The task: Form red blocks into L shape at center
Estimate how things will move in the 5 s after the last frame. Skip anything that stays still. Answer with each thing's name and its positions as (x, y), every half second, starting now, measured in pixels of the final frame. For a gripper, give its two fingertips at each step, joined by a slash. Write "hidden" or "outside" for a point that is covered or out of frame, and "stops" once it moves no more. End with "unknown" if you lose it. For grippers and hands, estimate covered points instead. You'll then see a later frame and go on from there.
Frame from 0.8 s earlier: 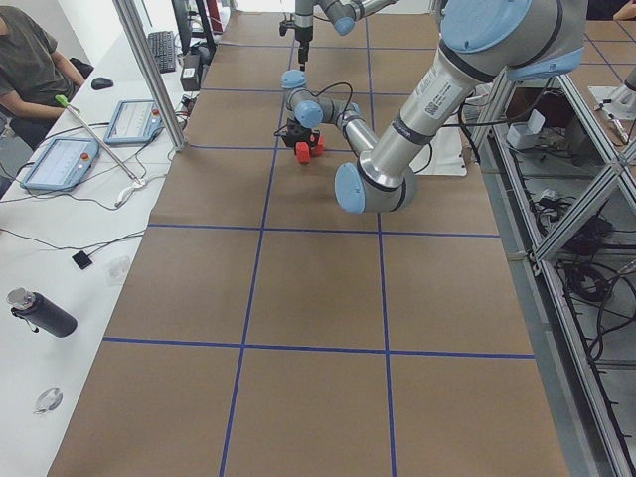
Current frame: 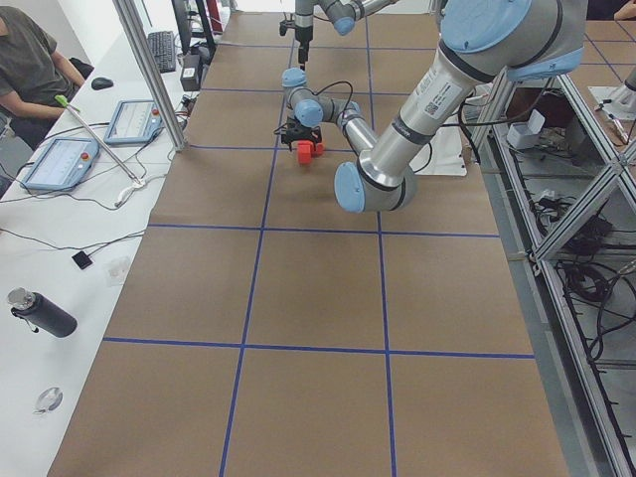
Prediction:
robot's left gripper: (314, 151)/(292, 151) (312, 147)/(290, 146) (314, 154)/(292, 153) (316, 161)/(295, 159) (320, 162)/(299, 160) (323, 161)/(302, 161) (325, 161)/(303, 160) (326, 159)/(304, 158) (326, 159)/(304, 158) (325, 152)/(303, 150) (322, 173)/(302, 162)

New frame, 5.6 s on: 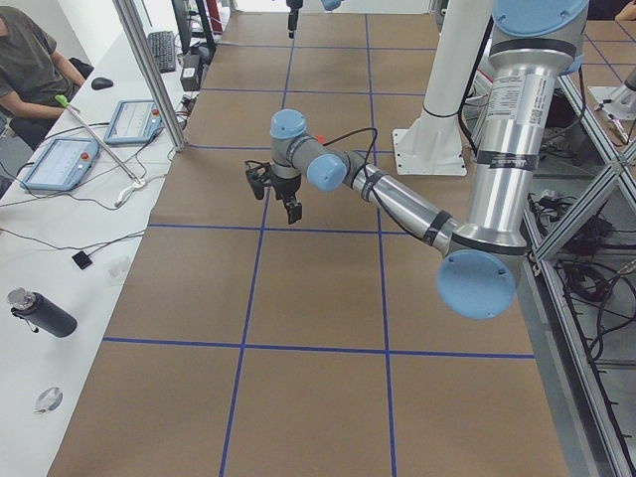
robot's left gripper: (290, 224)/(280, 202) (268, 291)/(267, 261) (259, 315)/(260, 282) (248, 313)/(248, 279) (249, 313)/(249, 279) (251, 308)/(250, 274) stops
robot's right gripper: (292, 39)/(295, 31) (297, 19)/(299, 13) stops

